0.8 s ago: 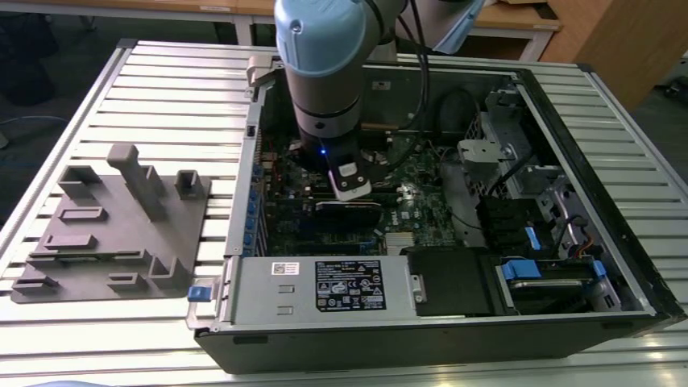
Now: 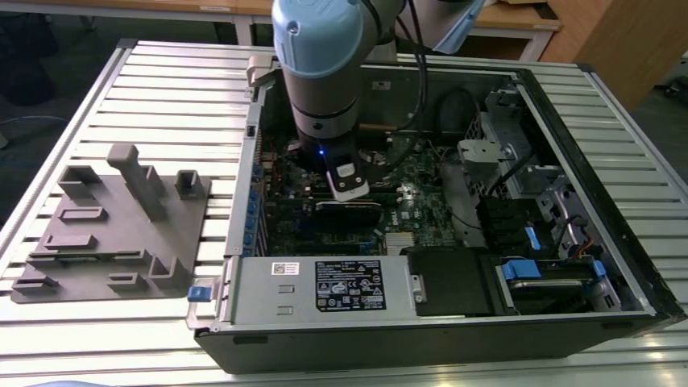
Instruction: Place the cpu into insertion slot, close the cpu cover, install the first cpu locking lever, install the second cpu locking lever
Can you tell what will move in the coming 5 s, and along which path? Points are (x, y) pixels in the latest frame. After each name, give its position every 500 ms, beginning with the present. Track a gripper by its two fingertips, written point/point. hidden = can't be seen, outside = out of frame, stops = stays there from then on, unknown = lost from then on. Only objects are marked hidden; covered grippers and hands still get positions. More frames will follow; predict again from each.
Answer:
gripper: (333, 183)/(333, 183) (332, 183)/(332, 183) (332, 184)/(332, 184) (332, 183)/(332, 183) (333, 180)/(332, 180) (333, 174)/(333, 173) (334, 170)/(333, 169) (337, 170)/(336, 170) (340, 170)/(340, 170) (345, 168)/(344, 168) (350, 165)/(350, 165)

